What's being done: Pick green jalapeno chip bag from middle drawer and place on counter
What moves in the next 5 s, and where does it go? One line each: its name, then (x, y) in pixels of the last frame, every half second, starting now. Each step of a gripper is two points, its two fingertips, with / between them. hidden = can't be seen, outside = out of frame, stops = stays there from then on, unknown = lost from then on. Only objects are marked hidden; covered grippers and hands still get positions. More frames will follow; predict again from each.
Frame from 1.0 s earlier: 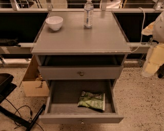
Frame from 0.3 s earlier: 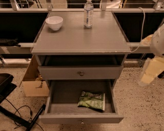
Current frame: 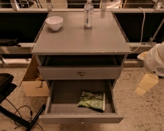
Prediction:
robot gripper: (137, 95)/(138, 57) (123, 107)/(127, 75) (115, 112)/(122, 85) (112, 113)/(120, 88) (110, 113)/(117, 88) (102, 108)/(107, 86) (96, 108)/(101, 87) (92, 108)/(97, 90) (88, 108)/(93, 94) (89, 107)/(93, 95) (92, 104)/(94, 96)

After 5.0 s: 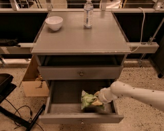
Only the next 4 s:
green jalapeno chip bag: (93, 101) (99, 83) (102, 64) (105, 47) (105, 32) (101, 30) (100, 30) (100, 32) (99, 38)
robot gripper: (92, 104)/(94, 96) (98, 86)/(100, 77) (102, 68)/(103, 58) (104, 50)/(106, 39) (104, 37)/(107, 26) (100, 34)/(103, 24) (100, 34)/(103, 24) (99, 34)/(103, 24) (98, 35)/(103, 23)

